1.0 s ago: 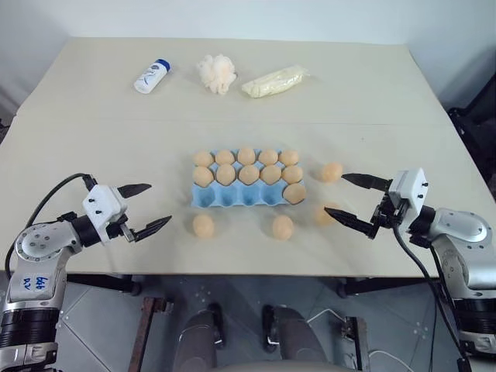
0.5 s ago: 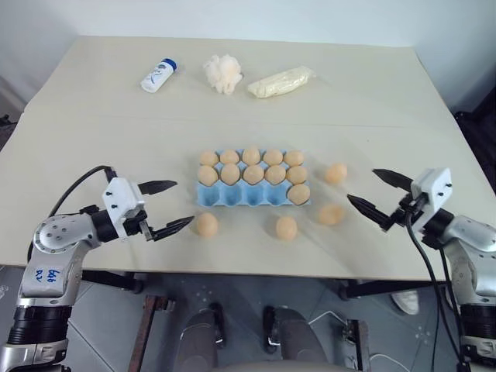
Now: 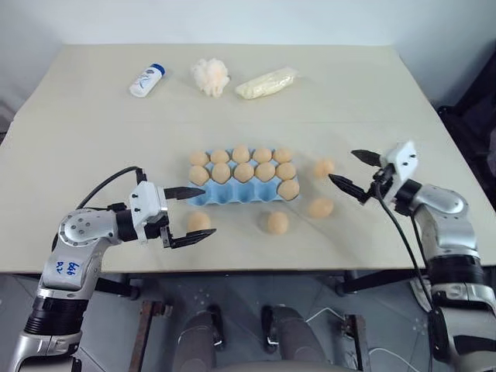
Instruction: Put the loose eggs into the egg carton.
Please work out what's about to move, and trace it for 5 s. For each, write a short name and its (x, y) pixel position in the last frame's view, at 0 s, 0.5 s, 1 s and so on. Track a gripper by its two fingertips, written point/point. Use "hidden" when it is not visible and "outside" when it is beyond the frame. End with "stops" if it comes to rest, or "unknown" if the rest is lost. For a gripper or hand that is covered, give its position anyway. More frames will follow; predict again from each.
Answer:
brown egg: (324, 168) (328, 165) (315, 144) (267, 178) (270, 191) stops
brown egg: (321, 208) (323, 209) (319, 208) (322, 208) (326, 212) (325, 210) (328, 212) (321, 208) (275, 198) (250, 192) (250, 192)
left gripper: (206, 191)/(216, 229) (199, 191)/(212, 229) (190, 187)/(205, 222) (184, 188)/(200, 222) (191, 183)/(206, 217) (208, 185)/(220, 220) (207, 187)/(219, 221) (187, 186)/(202, 219) (181, 190)/(199, 222) (181, 191)/(199, 222) (205, 192)/(218, 225)
right gripper: (350, 152)/(328, 174) (327, 153)/(311, 167) (308, 131)/(298, 148) (263, 157)/(251, 182) (325, 154)/(309, 184) (366, 211)/(347, 236) (329, 195)/(316, 222) (325, 198)/(309, 219) (275, 183)/(263, 212) (265, 177)/(255, 210) (340, 210)/(326, 241)

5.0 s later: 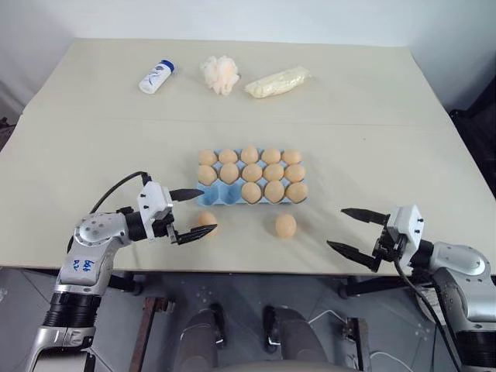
brown egg: (286, 226) (284, 226) (276, 223) (244, 198) (231, 195) (222, 193) (222, 193) (223, 193) (227, 192) stops
brown egg: (207, 223) (204, 224) (204, 224) (200, 225) (201, 225) (201, 226) (202, 226) (207, 226) (201, 218) (207, 194) (207, 190)
left gripper: (205, 192)/(218, 225) (201, 191)/(214, 225) (185, 197)/(201, 229) (165, 204)/(184, 232) (162, 207)/(182, 235) (154, 214)/(176, 240) (159, 213)/(182, 240) (200, 212)/(224, 233) (192, 210)/(211, 224) (199, 188)/(216, 200) (169, 190)/(187, 210)
right gripper: (340, 210)/(326, 241) (301, 205)/(291, 238) (263, 211)/(258, 235) (238, 188)/(233, 214) (259, 190)/(253, 223) (291, 193)/(284, 231) (305, 198)/(299, 237) (299, 201)/(293, 240) (298, 202)/(292, 242) (295, 204)/(288, 243) (300, 203)/(291, 241)

